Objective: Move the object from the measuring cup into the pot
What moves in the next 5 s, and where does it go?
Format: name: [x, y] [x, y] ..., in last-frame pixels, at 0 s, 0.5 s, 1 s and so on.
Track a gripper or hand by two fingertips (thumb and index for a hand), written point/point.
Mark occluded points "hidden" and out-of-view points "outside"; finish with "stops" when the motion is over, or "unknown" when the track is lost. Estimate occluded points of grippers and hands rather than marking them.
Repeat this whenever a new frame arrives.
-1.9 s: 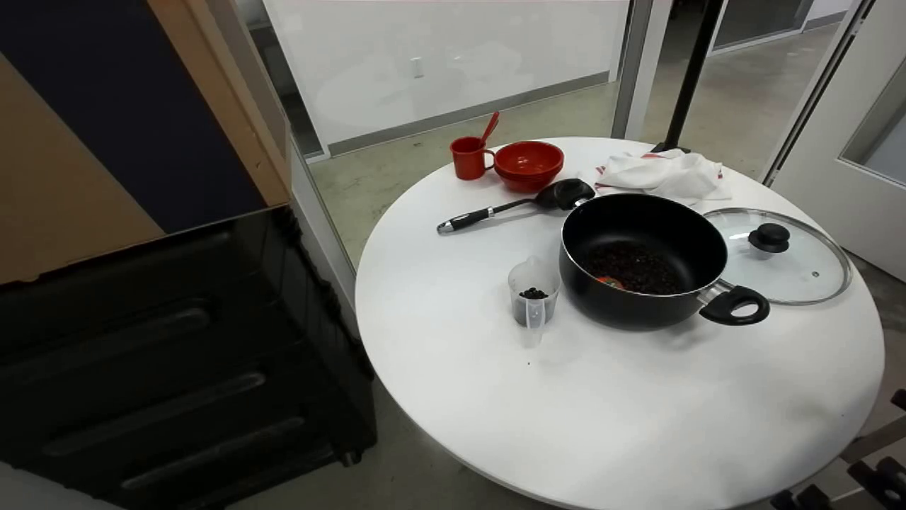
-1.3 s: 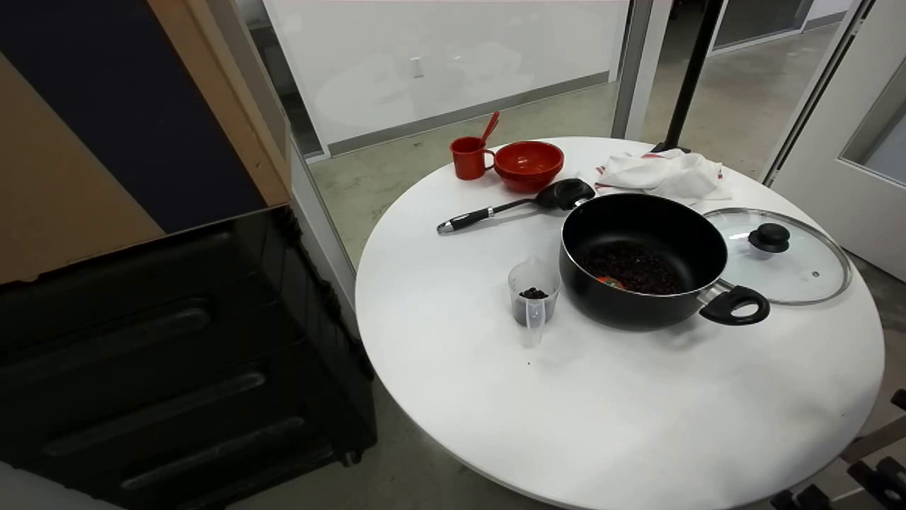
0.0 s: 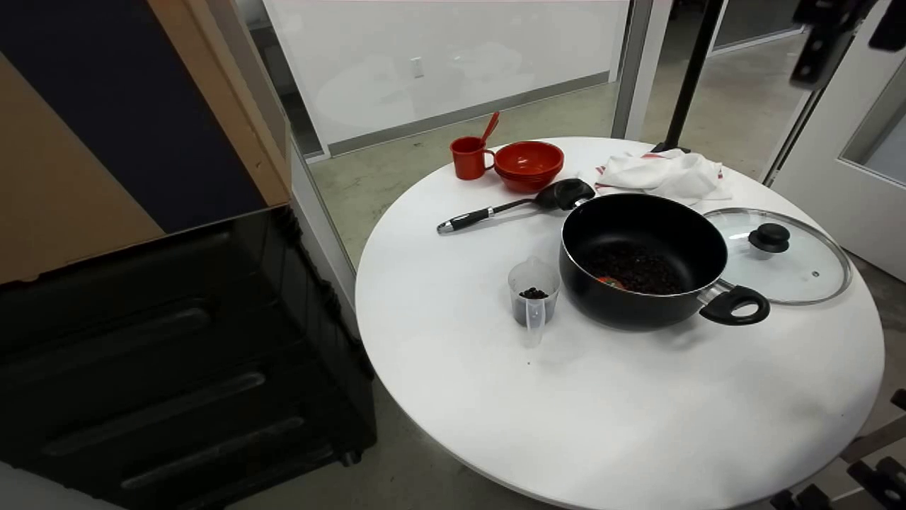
gripper: [886, 41]/[813, 80] [833, 169]/[732, 202] [835, 199]/[726, 238] [783, 199]/[682, 226] [689, 228]/[604, 241] [633, 198]/[561, 195] [607, 248]/[540, 243] [594, 319]/[530, 318] [579, 309]/[518, 308] [566, 314]/[507, 313] [537, 317]/[511, 317]

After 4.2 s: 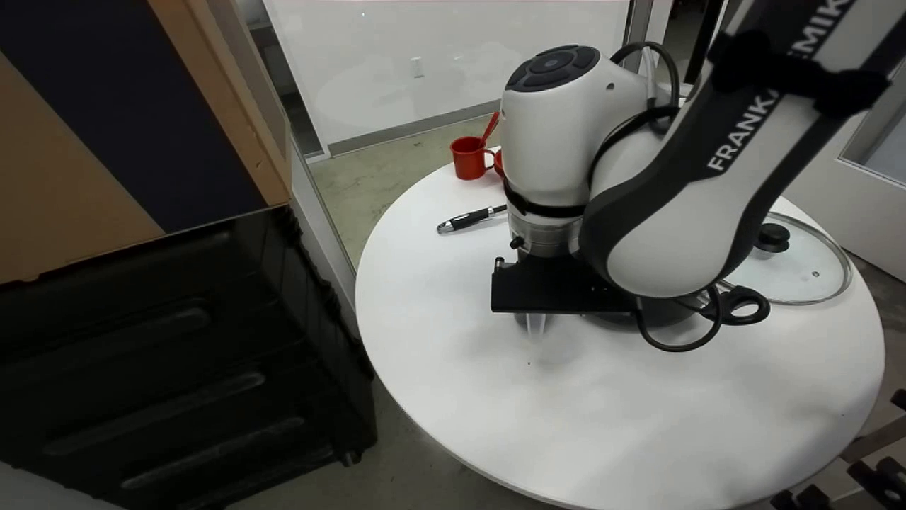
clear plastic measuring cup: [534, 293] [534, 293] [533, 292] [531, 291] [522, 282] [506, 266] [527, 213] [565, 184] [619, 213] [631, 229] [630, 209]
small portion of dark beans: [534, 305] [534, 305] [533, 304] [531, 302] [523, 293] [508, 277] [527, 228] [564, 202] [617, 234] [625, 251] [619, 235]
gripper: [575, 309]/[514, 308] [553, 318]/[506, 318] [533, 314]/[516, 314] [540, 305]/[511, 305] [533, 304]/[516, 304] [509, 279]/[492, 279] [505, 215]/[486, 214] [563, 166]/[545, 164] [620, 201]/[600, 198] [640, 201]/[617, 199] [644, 161]/[622, 158]

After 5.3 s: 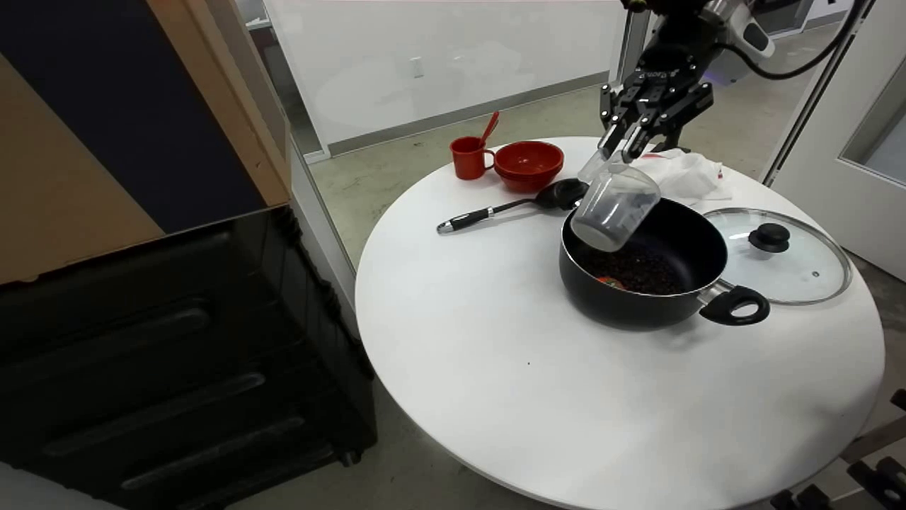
clear plastic measuring cup: [614, 205] [620, 212] [597, 188] [585, 169] [592, 180] [598, 188] [602, 154] [610, 74] [608, 37] [602, 40] [587, 66]
small portion of dark beans: [602, 229] [607, 236] [583, 208] [570, 186] [578, 199] [584, 206] [585, 174] [609, 130] [624, 169] [623, 255] [623, 259]
gripper: [628, 162]/[608, 159] [632, 165]/[611, 164] [602, 137]/[587, 138] [593, 119]/[581, 121] [596, 133]/[583, 138] [604, 144]/[591, 149] [608, 112]/[591, 117] [632, 2]/[609, 15] outside outside/[596, 8] [594, 34]/[583, 51]

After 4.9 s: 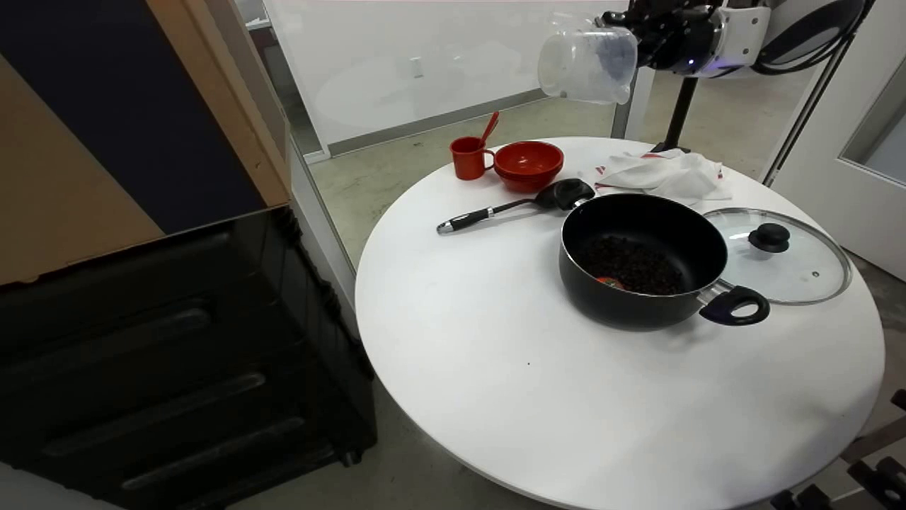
clear plastic measuring cup: [587, 64] [587, 82] [575, 150] [561, 206] [544, 248] [526, 272] [495, 273] [474, 279] [460, 288] [458, 289] [469, 280]
person's hand: outside outside outside outside outside [513, 66]/[505, 75] [647, 34]/[640, 43] outside outside outside outside
gripper: [595, 28]/[584, 45] [592, 54]/[584, 72] [574, 109]/[565, 124] [551, 160]/[539, 171] [535, 189]/[516, 195] [548, 231]/[522, 232] [530, 237]/[504, 234] [493, 246]/[471, 239] [487, 272]/[469, 269] [493, 283]/[478, 283] [499, 273]/[486, 277]

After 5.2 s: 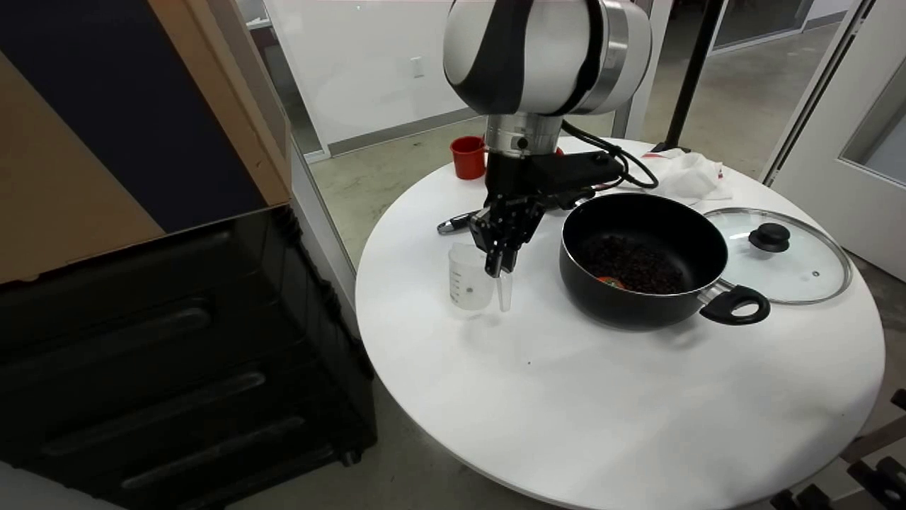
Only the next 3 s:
clear plastic measuring cup: [473, 276] [496, 268] stops
gripper: [504, 269]/[492, 274] [526, 262]/[516, 268] [546, 258]/[522, 272] [579, 266]/[528, 282] [614, 251]/[537, 259] [596, 187]/[508, 182] [594, 108]/[505, 99]

